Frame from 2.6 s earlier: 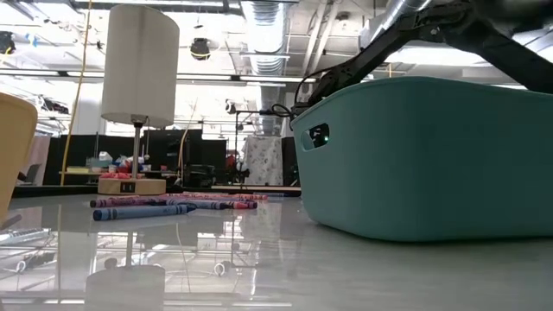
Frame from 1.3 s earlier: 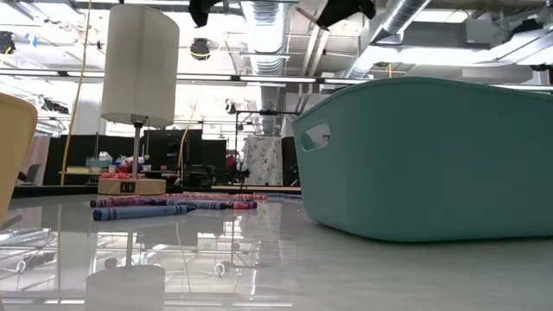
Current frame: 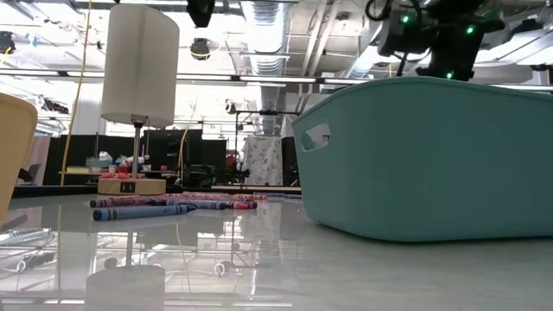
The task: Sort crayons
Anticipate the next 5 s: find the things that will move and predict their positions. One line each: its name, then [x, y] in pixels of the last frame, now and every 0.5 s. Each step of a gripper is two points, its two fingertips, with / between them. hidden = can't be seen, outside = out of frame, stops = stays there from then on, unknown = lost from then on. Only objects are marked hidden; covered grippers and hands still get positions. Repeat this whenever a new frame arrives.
robot's right gripper: [416, 169]/[416, 169] [423, 194]/[421, 192] [393, 164]/[390, 162] [335, 128]/[340, 128] [322, 175]/[332, 174] [322, 196]/[331, 193] [325, 202]/[335, 200] [331, 206]/[337, 204] [333, 200]/[333, 200] [281, 137]/[281, 137] [195, 64]/[195, 64]

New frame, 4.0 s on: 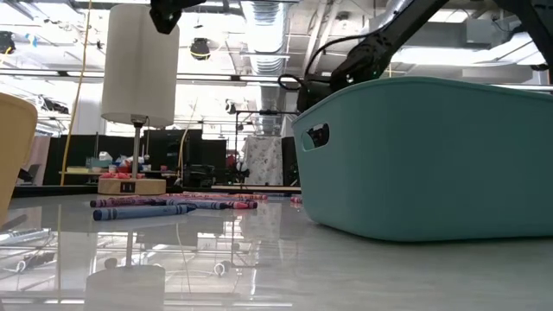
robot's left gripper: outside outside outside outside outside outside outside outside [170, 15]/outside [160, 20]/outside [156, 16]/outside
robot's right gripper: [333, 200]/[333, 200] [281, 137]/[281, 137] [195, 64]/[195, 64] [92, 37]/[92, 37] outside outside outside outside [251, 27]/[253, 29] [288, 130]/[289, 130] [306, 176]/[308, 175]

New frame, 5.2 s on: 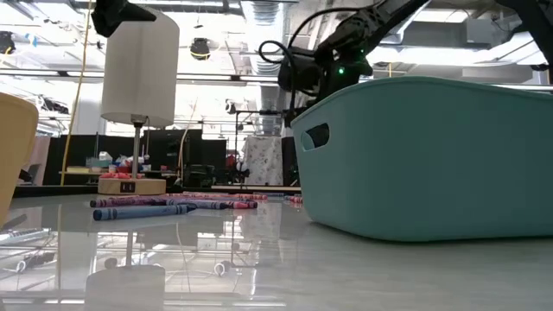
red crayon: [299, 199] [299, 199] [299, 199] hidden hidden hidden [254, 130] [193, 36] [100, 2] hidden hidden
robot's left gripper: [157, 20]/outside [161, 41]/[161, 18] [160, 38]/[160, 14] [160, 38]/[160, 14] [160, 38]/[160, 13] [160, 38]/[160, 13] [160, 37]/[161, 13] [168, 19]/outside outside outside outside
robot's right gripper: [309, 186]/[311, 185] [298, 184]/[305, 183] [297, 189]/[304, 187] [302, 200]/[310, 198] [311, 206]/[317, 204] [316, 205]/[316, 205] [268, 148]/[268, 148] [175, 32]/[175, 32] outside outside outside

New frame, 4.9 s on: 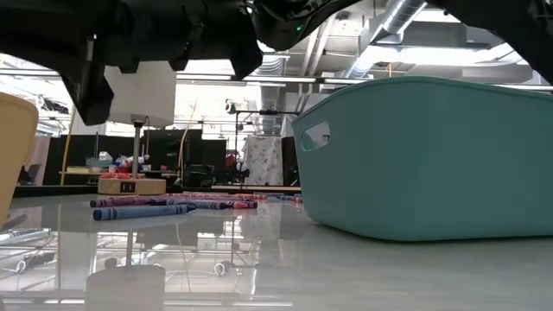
red crayon: [304, 200] [304, 200] [304, 200] [304, 200] [305, 200] [307, 200] [309, 200] [263, 165] [206, 121] [148, 77] hidden
robot's left gripper: outside outside outside outside [159, 30]/[160, 4] [149, 48]/[151, 25] [150, 48]/[151, 25] [150, 49]/[152, 27] [151, 46]/[154, 23] [152, 45]/[155, 22] [158, 33]/[160, 8]
robot's right gripper: outside outside outside [109, 52]/[116, 67] [264, 157]/[269, 156] [296, 192]/[300, 189] [303, 212]/[306, 209] [305, 215]/[305, 215] [271, 164]/[272, 163] [148, 72]/[148, 72] outside

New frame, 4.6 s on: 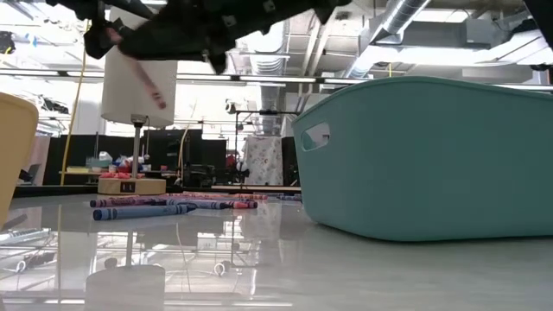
robot's left gripper: [152, 44]/[155, 21] [159, 32]/[161, 7] [159, 33]/[161, 8] [159, 33]/[161, 8] [159, 33]/[161, 9] [157, 36]/[160, 13] [157, 42]/[161, 23] [157, 41]/[163, 26] [159, 36]/[162, 13] [164, 36]/[169, 16] [184, 47]/[191, 31]
robot's right gripper: [120, 54]/[120, 54] outside outside outside outside [281, 64]/[281, 66] [331, 116]/[331, 117] [319, 144]/[321, 144] [288, 134]/[291, 135] [301, 145]/[306, 145] [313, 150]/[318, 149]

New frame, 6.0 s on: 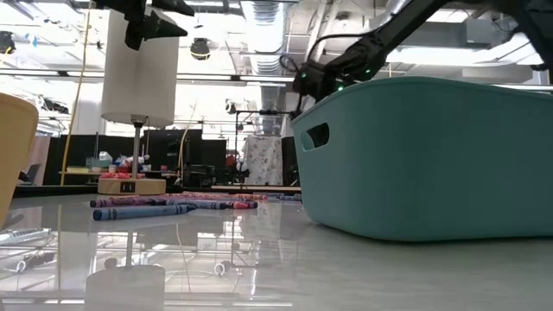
robot's left gripper: [188, 34]/[194, 16] [189, 30]/[195, 12] [190, 28]/[195, 10] [190, 28]/[195, 10] [190, 28]/[195, 10] [190, 36]/[195, 19] [223, 74]/[231, 58] [267, 94]/[275, 83] [274, 145]/[278, 144] [261, 157]/[261, 157] [258, 175]/[258, 175]
robot's right gripper: [300, 176]/[306, 174] [303, 187]/[311, 184] [310, 193]/[318, 192] [316, 206]/[322, 205] [316, 203]/[316, 203] [322, 152]/[322, 152] [383, 132]/[383, 132] [405, 151]/[405, 151] stops

